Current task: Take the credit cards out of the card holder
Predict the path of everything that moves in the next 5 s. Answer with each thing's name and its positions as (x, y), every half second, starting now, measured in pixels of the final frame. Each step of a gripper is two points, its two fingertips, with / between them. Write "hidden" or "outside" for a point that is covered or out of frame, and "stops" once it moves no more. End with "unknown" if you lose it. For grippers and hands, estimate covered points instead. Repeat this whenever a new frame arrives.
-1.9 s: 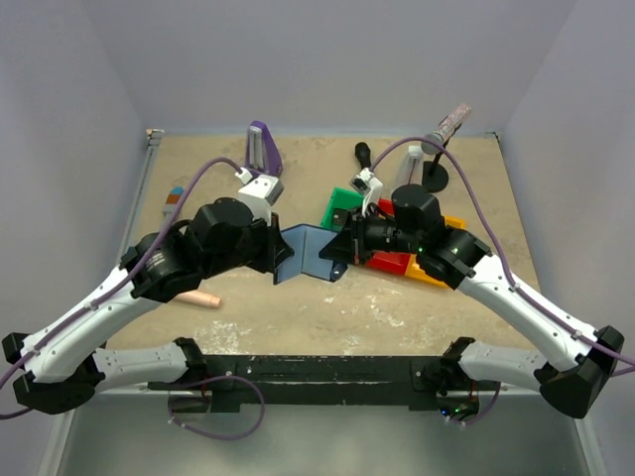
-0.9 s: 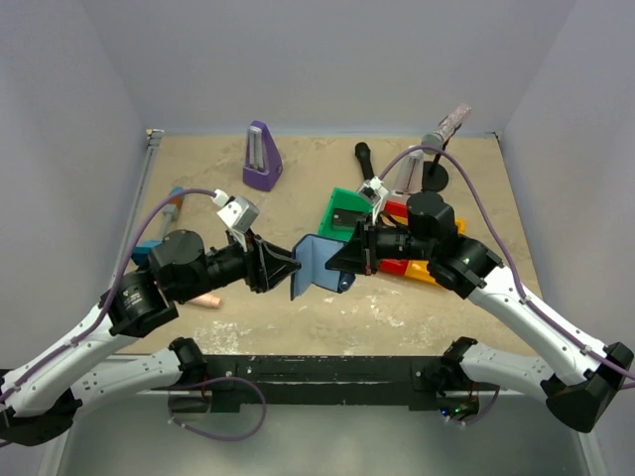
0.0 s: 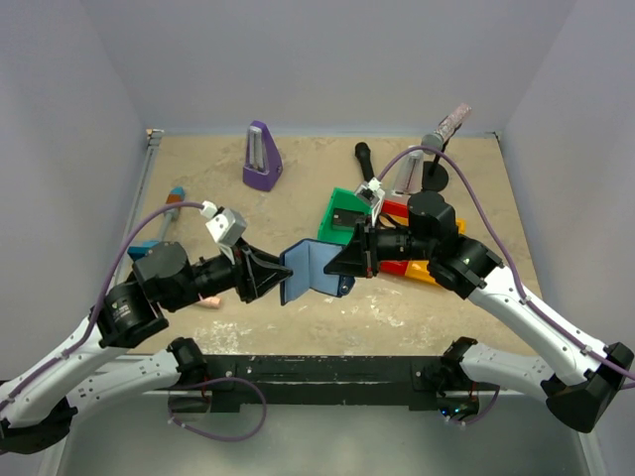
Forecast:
blue card holder: (315, 270) (315, 268) (313, 266) (313, 267) (313, 270) (314, 274) (315, 274) (316, 275) (323, 275) (320, 281) (316, 290)
gold credit card: hidden hidden hidden hidden hidden (301, 274) (301, 274) (304, 273) (308, 274) (307, 281) (305, 290)
robot's left gripper: (289, 263)/(294, 270) (287, 265)/(292, 272) (288, 271)/(290, 275) (288, 275)/(288, 275) (290, 274)/(290, 274) (289, 276)/(289, 276) (289, 275)/(289, 275) (291, 276)/(291, 276) (288, 269)/(289, 271) (266, 267)/(271, 270) (308, 288)/(311, 290)
robot's right gripper: (326, 268)/(326, 268) (326, 267)/(326, 267) (325, 265)/(325, 265) (325, 266)/(325, 266) (324, 268)/(327, 264) (326, 271)/(330, 263) (328, 274)/(333, 259) (325, 269)/(330, 259) (336, 266)/(336, 266) (334, 274)/(335, 274) (323, 284)/(323, 284)

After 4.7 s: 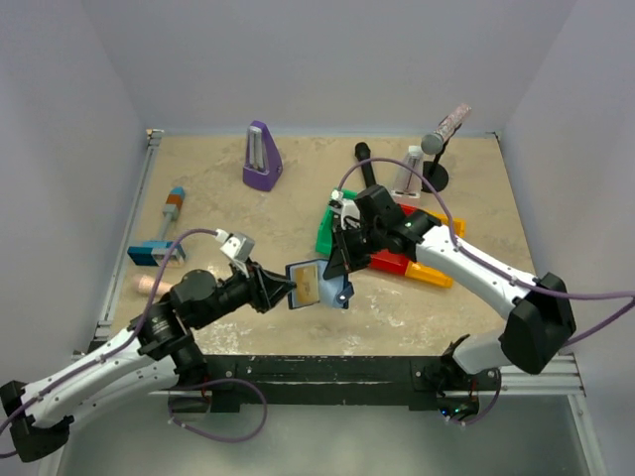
blue card holder: (319, 284) (314, 295) (314, 298) (310, 301) (307, 301) (307, 302) (317, 304) (323, 304) stops
gold credit card: (307, 285) (303, 294) (304, 297) (305, 297) (303, 297) hidden hidden (314, 297) (310, 300) stops
robot's left gripper: (291, 279)/(297, 283) (311, 296)/(313, 296) (308, 303)/(310, 303) (305, 306)/(307, 307) (307, 305)/(308, 305) (314, 301)/(316, 301) (325, 305)/(327, 305) (325, 302)/(327, 303) (306, 307)/(308, 307) (300, 306)/(302, 306) (301, 306)/(302, 306)
robot's right gripper: (327, 276)/(327, 276) (321, 287)/(321, 287) (320, 292)/(322, 292) (321, 291)/(333, 290) (318, 288)/(327, 284) (318, 295)/(330, 290) (330, 292)/(333, 292) (335, 301)/(335, 301) (339, 304)/(339, 304) (338, 302)/(338, 302) (336, 285)/(336, 285)

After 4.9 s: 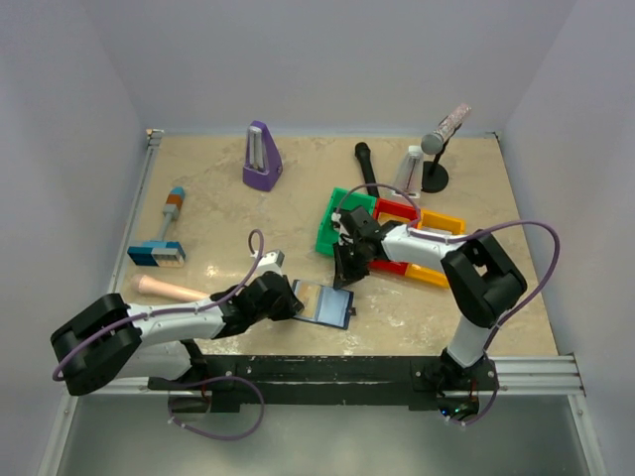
robot's right gripper: (336, 286)/(336, 286) (332, 272)/(339, 270) (319, 309)/(325, 305) (328, 330)/(330, 329) (337, 328)/(340, 326) (326, 314)/(338, 305) (307, 282)/(315, 280) (307, 289)/(314, 288) (307, 298)/(314, 297) stops

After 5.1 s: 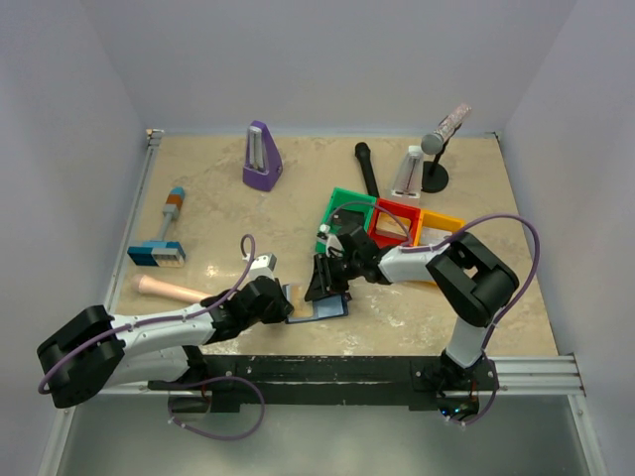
gold credit card: (301, 301) (301, 300) (302, 300) (305, 298) (307, 300) (307, 298) (309, 297) (311, 297) (313, 296) (314, 294) (318, 291)
robot's right gripper: (305, 300)/(311, 300) (303, 298)/(309, 298) (302, 300)/(308, 301) (301, 300)/(307, 300) (304, 303)/(309, 303) (304, 301)/(309, 301) (308, 300)/(312, 300) (310, 298)/(313, 298) (313, 295)/(315, 295) (315, 294)/(317, 294) (320, 294)/(320, 294)

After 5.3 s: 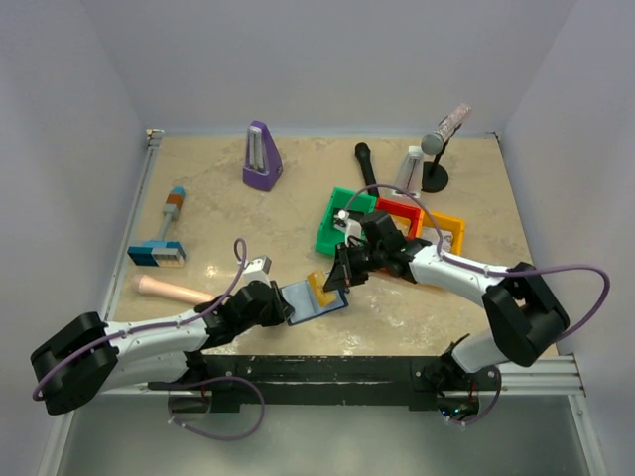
gold credit card: (321, 289) (325, 281) (327, 275) (321, 275) (322, 283) (324, 293) (325, 297) (329, 291) (352, 256) (377, 224) (388, 221)
robot's left gripper: (289, 309)/(293, 309) (289, 295)/(304, 294) (301, 270)/(308, 275) (307, 272)/(312, 279) (312, 280)/(315, 285) (318, 293)/(318, 296) (323, 305)/(323, 307) (324, 306)/(324, 306) (347, 256)/(347, 256) (381, 233)/(381, 233) (398, 227)/(398, 227)
robot's right gripper: (325, 289)/(325, 289) (337, 281)/(337, 281) (329, 279)/(329, 279) (325, 277)/(325, 277) (326, 286)/(326, 286) (329, 296)/(329, 296) (330, 299)/(330, 299) (330, 301)/(332, 293) (366, 289)/(381, 279) (391, 292)/(410, 284) (407, 287)/(429, 283)

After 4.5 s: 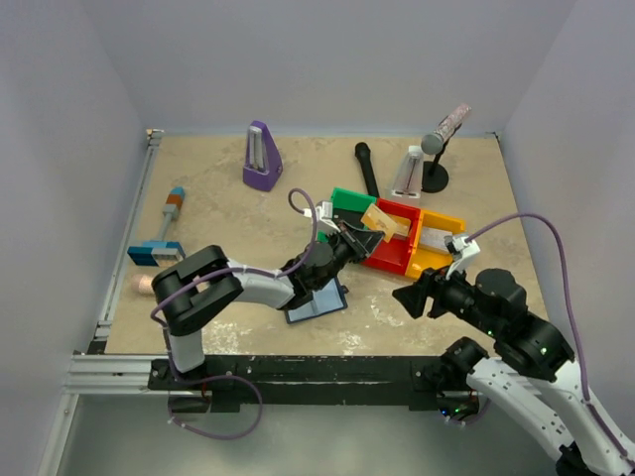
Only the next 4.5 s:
gold credit card: (379, 223) (389, 221) (395, 222) stops
robot's left gripper: (383, 232)/(383, 232) (399, 227)/(399, 227) (399, 227)/(399, 227) (400, 231)/(400, 231) (400, 232)/(400, 232) (401, 228)/(401, 227) stops
robot's right gripper: (393, 291)/(412, 283) (408, 287)/(430, 283) (412, 285)/(434, 282) (416, 288)/(437, 285) (417, 290)/(439, 287) stops

